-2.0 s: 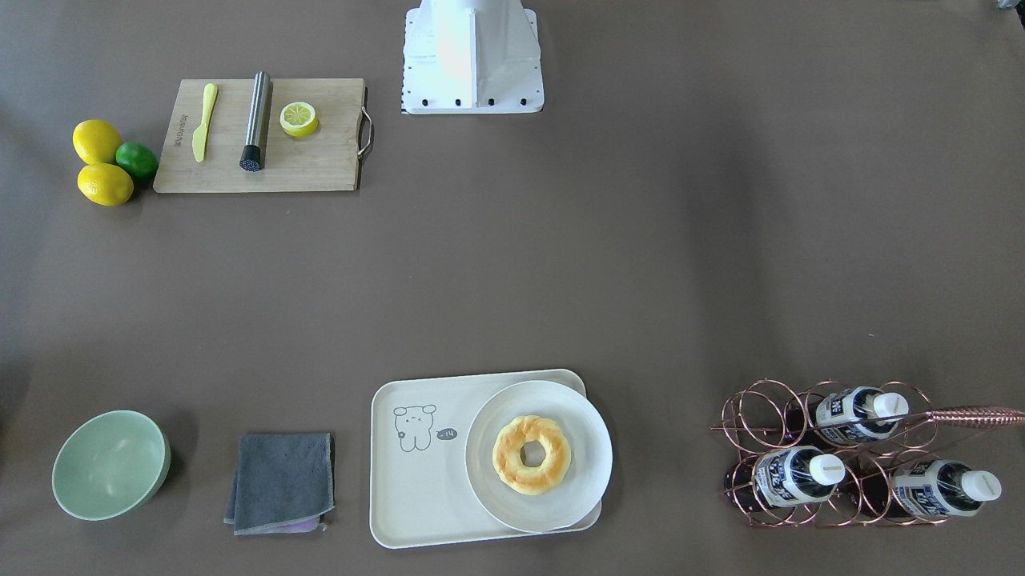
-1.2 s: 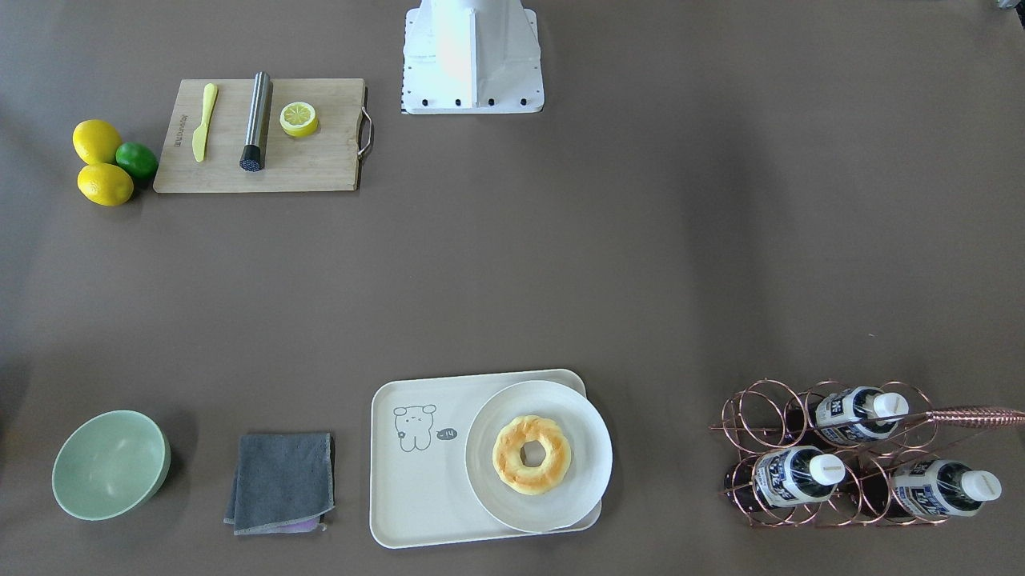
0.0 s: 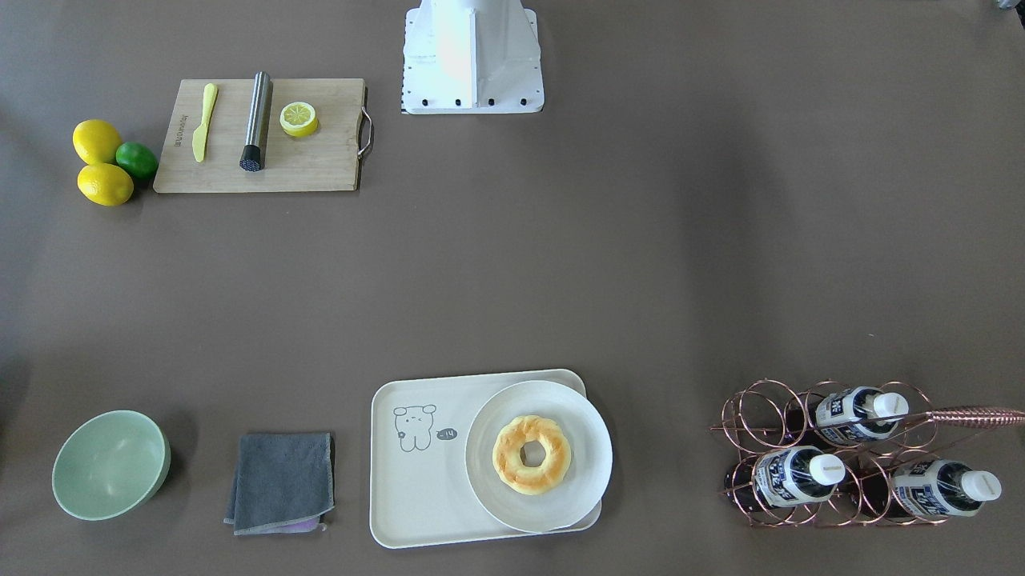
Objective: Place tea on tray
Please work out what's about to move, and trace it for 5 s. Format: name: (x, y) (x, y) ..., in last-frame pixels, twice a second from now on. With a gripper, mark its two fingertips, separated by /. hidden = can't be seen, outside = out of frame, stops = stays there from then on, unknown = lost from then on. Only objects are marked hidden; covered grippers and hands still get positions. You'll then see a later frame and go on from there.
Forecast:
robot's left gripper: outside outside outside outside outside/(970, 214) (914, 277)/(835, 270) (889, 315)/(811, 306) (915, 356)/(837, 347) (946, 385)/(869, 378) (934, 400)/(868, 395) (920, 413)/(866, 408)

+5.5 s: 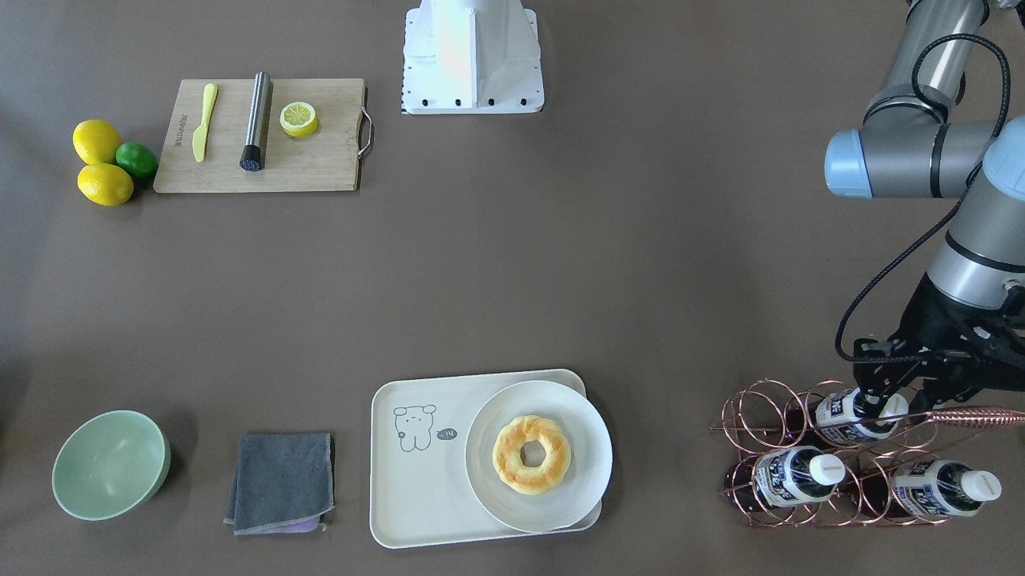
tea bottle with white cap: (846, 416) (861, 413) (876, 410) (950, 365) (865, 326) (738, 288) (611, 251) (561, 235) (522, 222) (483, 209) (480, 210)
robot's left gripper: (913, 418)/(868, 414) (903, 419)/(875, 416) (956, 420)/(925, 417) outside outside/(1008, 279) (788, 234)/(758, 233) (649, 213)/(619, 213) (532, 196)/(505, 196) (495, 172)/(470, 171) (492, 174)/(467, 173) (487, 186)/(463, 186)

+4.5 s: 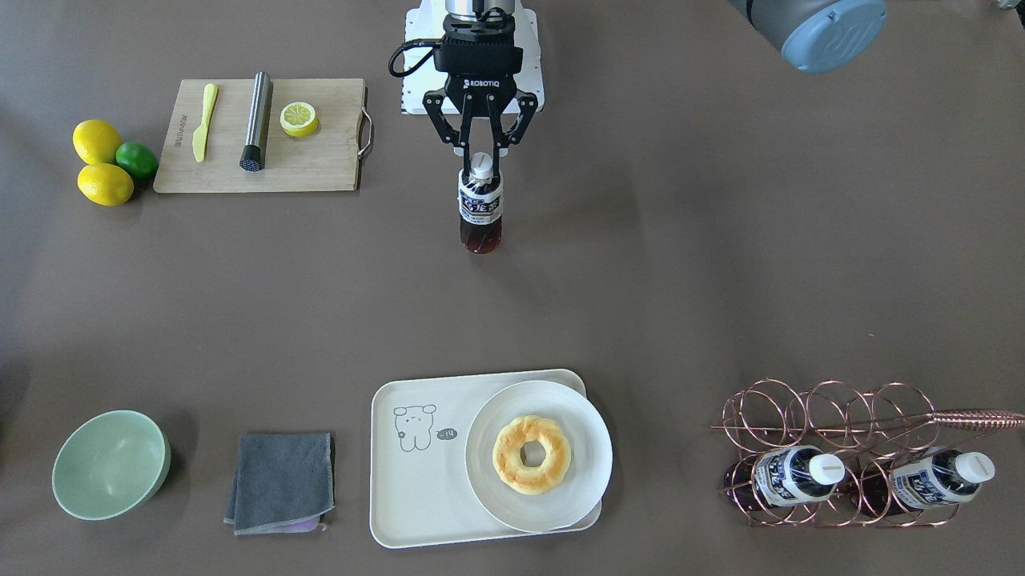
robot's left gripper: (491, 175)/(467, 174) (487, 187)/(463, 186) (499, 190)/(461, 189) (524, 182)/(454, 179) (614, 222)/(537, 223) (748, 275)/(674, 276) (942, 277)/(874, 287) outside outside outside outside
robot's right gripper: outside outside outside outside outside outside outside outside (40, 285)/outside (222, 255)/(141, 262) (314, 216)/(238, 222)

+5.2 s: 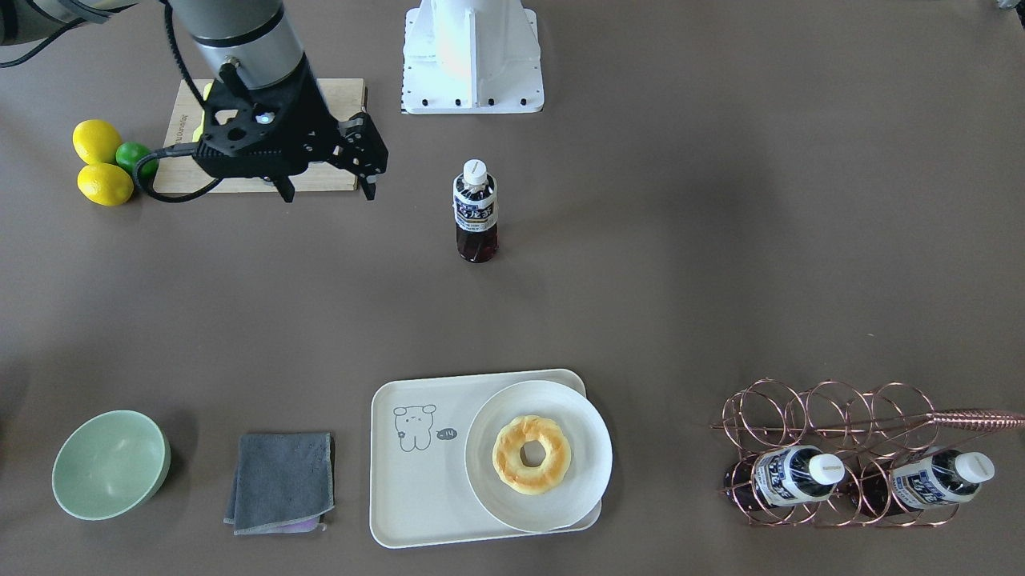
tea bottle with white cap: (476, 214) (476, 214) (476, 214) (476, 214) (476, 214) (476, 214) (476, 214) (476, 215) (477, 215) (471, 232) (438, 310)
robot's right gripper: (365, 195)/(291, 198) (424, 155)/(351, 159) (461, 144)/(391, 147) (481, 139)/(415, 142) (498, 152)/(433, 155) (496, 167)/(441, 170) (495, 168)/(445, 170) (496, 177)/(457, 179) (492, 180)/(460, 182) (485, 182)/(462, 183) (430, 228)/(403, 230)

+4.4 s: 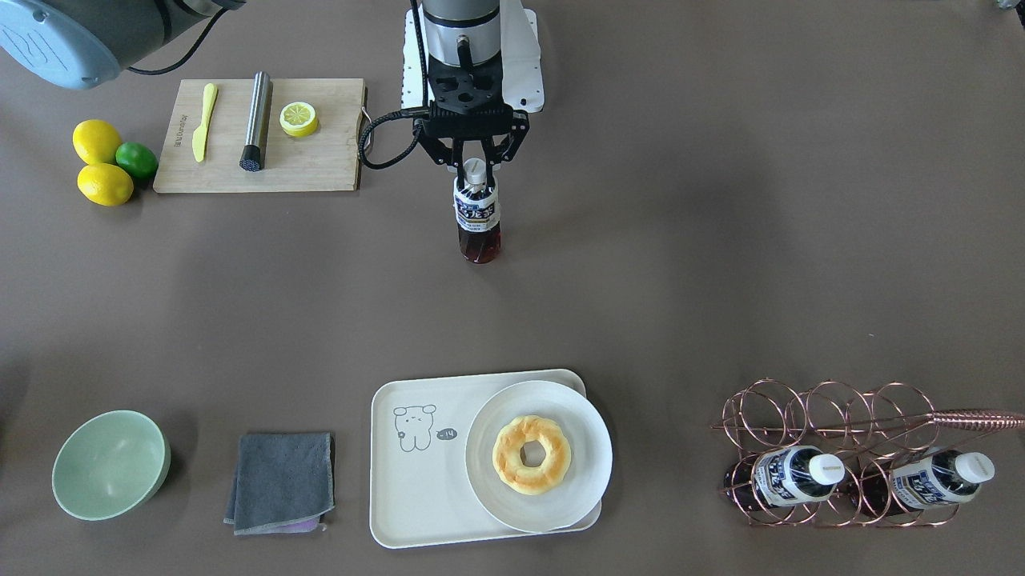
tea bottle with white cap: (477, 216) (445, 294) (412, 372) (383, 444) (399, 440) (398, 447) stops
robot's right gripper: (487, 180)/(464, 182) (447, 213)/(421, 214) (370, 343)/(340, 344) (377, 429)/(347, 431) (402, 421)/(374, 424) (403, 431)/(375, 435) (422, 434)/(365, 441) (353, 428)/(268, 436) (99, 377)/(12, 384) outside outside

